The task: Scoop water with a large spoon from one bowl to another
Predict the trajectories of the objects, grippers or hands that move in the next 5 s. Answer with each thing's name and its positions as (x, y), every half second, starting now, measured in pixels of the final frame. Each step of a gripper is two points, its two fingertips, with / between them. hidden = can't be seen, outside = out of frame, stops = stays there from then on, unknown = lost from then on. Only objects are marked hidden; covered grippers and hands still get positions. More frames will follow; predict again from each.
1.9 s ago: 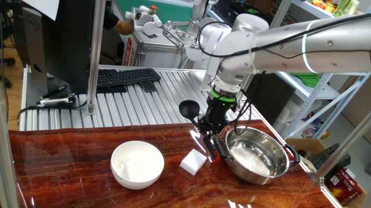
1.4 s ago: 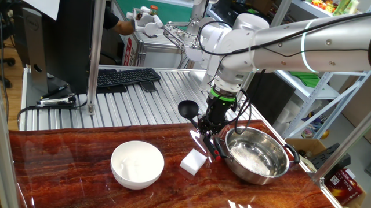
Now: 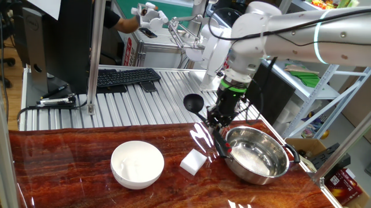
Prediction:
black ladle: (208, 122) (221, 122) (232, 125) (243, 130) (246, 131) (248, 131) (247, 132) stops
gripper: (210, 134)/(214, 134) (223, 136)/(228, 136) (237, 140)/(241, 140) (249, 146)/(253, 145) (253, 146)/(257, 146) (253, 146)/(257, 146) (253, 146)/(256, 146) (250, 146)/(253, 146) stops

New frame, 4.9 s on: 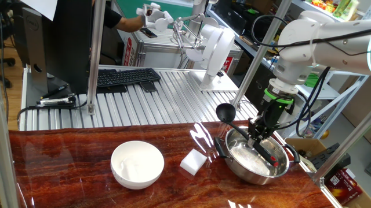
black ladle: (245, 132) (245, 132) (245, 132) (245, 132) (247, 131) (249, 129) (255, 129) (265, 134) (275, 140) (281, 144) (283, 145)
gripper: (249, 146)/(253, 146) (249, 146)/(254, 146) (249, 146)/(254, 146) (249, 146)/(253, 146) (249, 146)/(253, 146) (250, 146)/(254, 146) (260, 144)/(264, 144) (271, 148)/(275, 148) (281, 156)/(285, 156) (288, 160)/(292, 160) (289, 162)/(292, 162)

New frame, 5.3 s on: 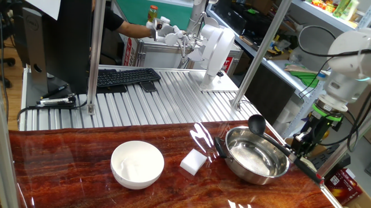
black ladle: (282, 146) (282, 146) (282, 146) (283, 146) (284, 146) (284, 147) (284, 147) (285, 150) (288, 156) (288, 160) (286, 160)
gripper: (288, 162)/(292, 162) (288, 162)/(292, 162) (288, 162)/(292, 162) (288, 162)/(292, 162) (288, 162)/(292, 162) (288, 162)/(292, 162) (288, 162)/(292, 162) (290, 165)/(293, 165) (295, 173)/(299, 173) (294, 177)/(297, 177) (292, 176)/(296, 176)

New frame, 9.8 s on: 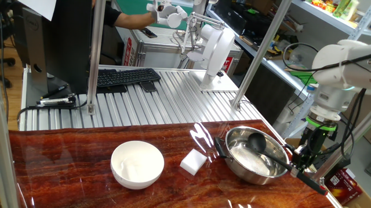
black ladle: (283, 161) (281, 160) (279, 160) (276, 160) (273, 161) (271, 161) (268, 161) (265, 161) (263, 162) stops
gripper: (292, 177)/(295, 176) (291, 177)/(295, 176) (288, 175)/(292, 174) (284, 172)/(288, 172) (279, 171)/(283, 171) (278, 173)/(282, 173) (275, 172)/(279, 172) (272, 172)/(276, 172) (269, 172)/(273, 173) stops

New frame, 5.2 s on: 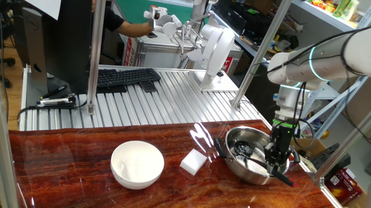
black ladle: (262, 162) (266, 162) (269, 162) (272, 161) (273, 160) (274, 161) (275, 162) (274, 163) (274, 165) (272, 166) (269, 165)
gripper: (269, 174)/(272, 174) (271, 175)/(275, 175) (275, 173)/(279, 173) (278, 172)/(281, 172) (280, 174)/(284, 174) (282, 173)/(285, 173) (282, 173)/(285, 173) (282, 174)/(286, 174) (281, 173)/(285, 173) (279, 174)/(283, 174) (277, 174)/(280, 175)

